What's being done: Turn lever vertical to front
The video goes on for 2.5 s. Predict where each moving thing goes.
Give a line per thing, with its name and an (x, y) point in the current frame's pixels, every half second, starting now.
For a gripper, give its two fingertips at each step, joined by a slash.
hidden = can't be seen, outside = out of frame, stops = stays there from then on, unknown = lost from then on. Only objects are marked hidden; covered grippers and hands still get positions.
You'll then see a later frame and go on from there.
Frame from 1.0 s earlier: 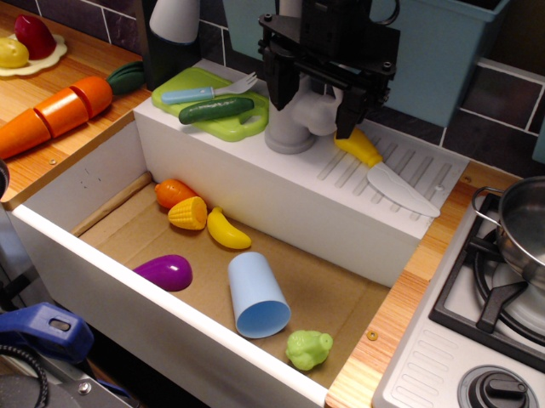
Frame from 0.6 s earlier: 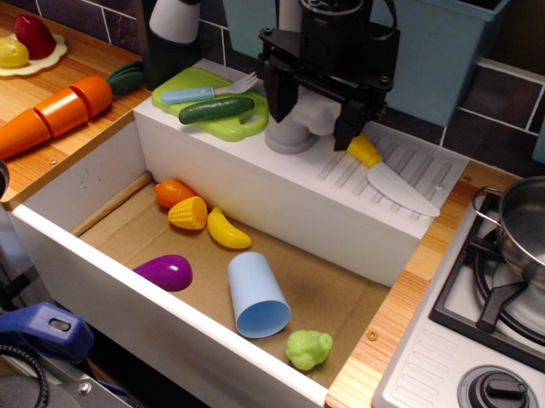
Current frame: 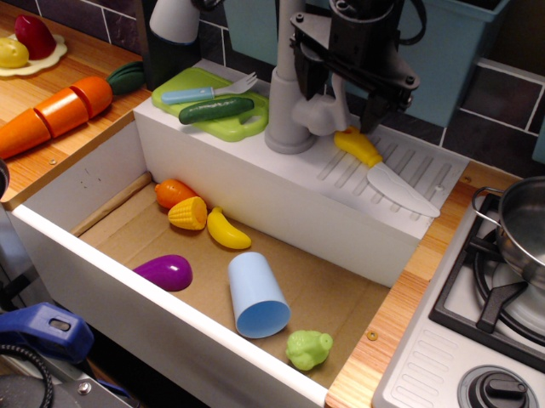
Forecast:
grey faucet lever: (331, 105) (331, 105) (331, 105) (331, 106) (324, 116) hidden
black robot gripper: (308, 99)/(365, 133) (310, 75)/(362, 107) (322, 82)/(361, 100) (320, 91)/(343, 100) (304, 127)/(321, 133) (293, 161)/(313, 167)

